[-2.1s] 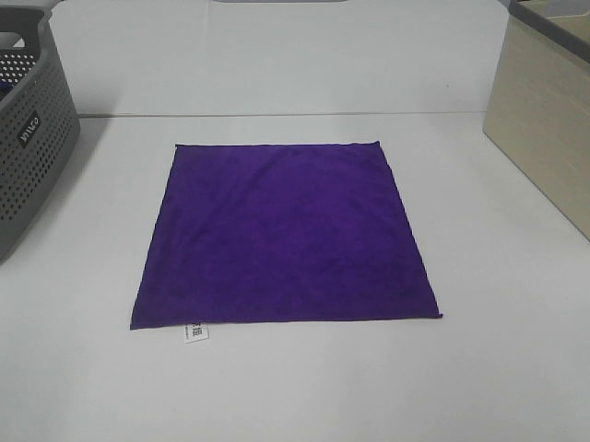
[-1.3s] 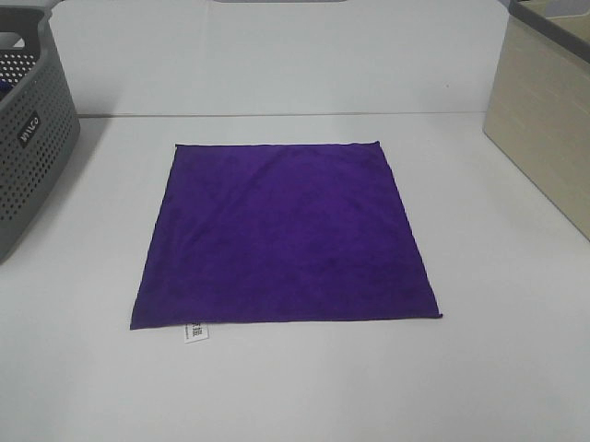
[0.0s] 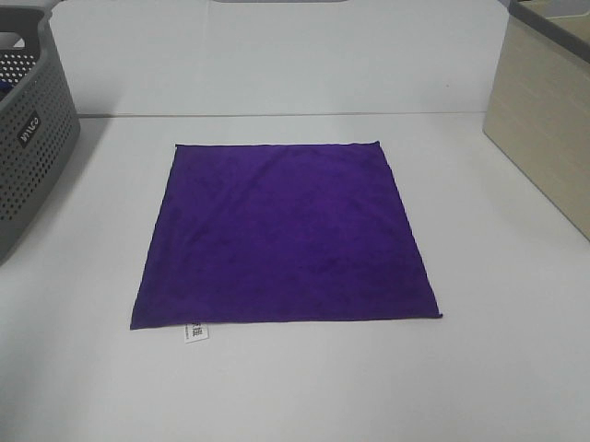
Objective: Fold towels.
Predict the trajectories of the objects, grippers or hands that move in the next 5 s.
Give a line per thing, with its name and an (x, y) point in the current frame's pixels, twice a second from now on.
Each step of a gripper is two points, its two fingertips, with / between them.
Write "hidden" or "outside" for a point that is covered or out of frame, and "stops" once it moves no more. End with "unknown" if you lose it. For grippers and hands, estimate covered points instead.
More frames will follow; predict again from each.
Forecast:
left gripper: outside (58, 236)/(0, 250) (93, 262)/(33, 278) (129, 289)/(68, 308) (158, 292)/(91, 306) (210, 293)/(139, 308) (253, 295)/(181, 313) (253, 299)/(187, 318) (217, 320)/(201, 327) (211, 324)/(204, 330) (208, 320)/(201, 325)
right gripper: outside (469, 201)/(526, 220) (447, 236)/(499, 257) (424, 273)/(469, 296) (422, 275)/(466, 298) (394, 282)/(437, 297) (369, 291)/(407, 297) (375, 296)/(402, 297) (375, 296)/(402, 297) (382, 298)/(392, 301) (384, 297)/(390, 300)

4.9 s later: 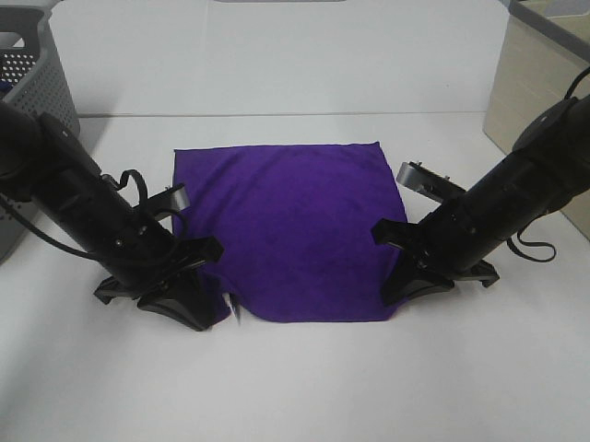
purple towel: (289, 235) (287, 226) (287, 199) (288, 167) (283, 154) (282, 157) (281, 167) (282, 170) (282, 170) (282, 170) (289, 171)
left gripper: (211, 324)/(204, 330) (191, 290)/(184, 295) (190, 224)/(183, 229) (194, 149)/(187, 154) (189, 97)/(184, 102) (197, 111)/(191, 117) (201, 139)/(195, 144) (188, 151)/(166, 157) (168, 156)/(124, 165) (174, 169)/(127, 181) (219, 173)/(177, 181)
right gripper: (383, 299)/(390, 302) (387, 282)/(393, 285) (386, 209)/(392, 213) (384, 122)/(390, 126) (372, 110)/(377, 114) (367, 120)/(372, 123) (361, 141)/(367, 145) (370, 146)/(394, 149) (385, 145)/(432, 147) (391, 143)/(447, 145) (393, 143)/(451, 144)

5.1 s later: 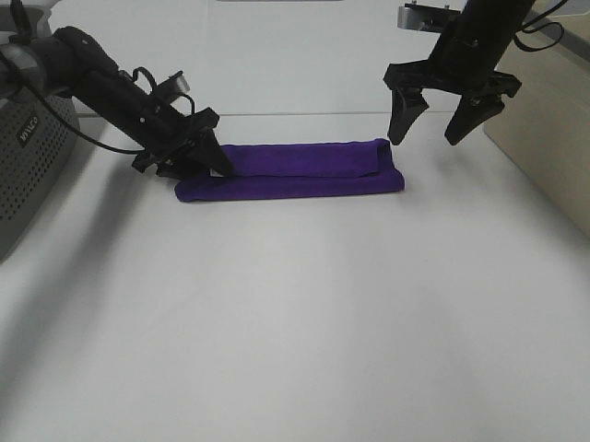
purple towel: (290, 171) (291, 165) (307, 157) (329, 167) (337, 175) stops
left gripper: (230, 174)/(190, 181) (225, 154)/(219, 158) (279, 115)/(273, 120) (350, 135)/(335, 143) (403, 135)/(357, 150) (288, 97)/(245, 100) (187, 54)/(138, 54) (88, 9)/(33, 8) (88, 6)/(33, 6) stops
right gripper: (394, 144)/(452, 144) (398, 127)/(456, 127) (411, 73)/(473, 74) (422, 34)/(488, 36) outside outside outside (324, 120)/(390, 130) (335, 146)/(396, 155) (337, 166)/(396, 170) (351, 177)/(395, 175)

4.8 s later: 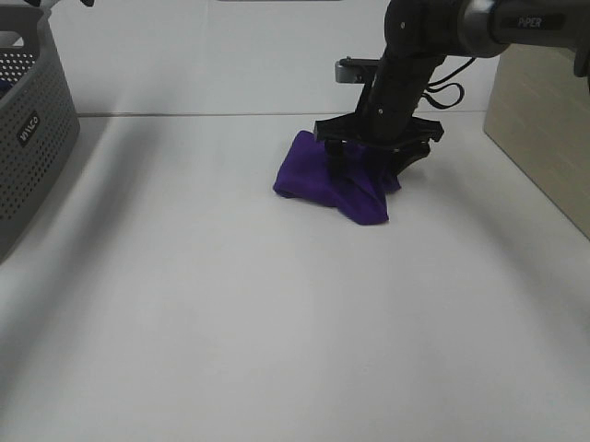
purple towel: (338, 175) (343, 174) (358, 164) stops
right gripper: (336, 175)/(392, 175) (372, 176)/(399, 172) (393, 138)/(403, 138) (393, 135)/(409, 133) (375, 137)/(422, 125) (387, 60)/(454, 46) outside outside outside outside outside

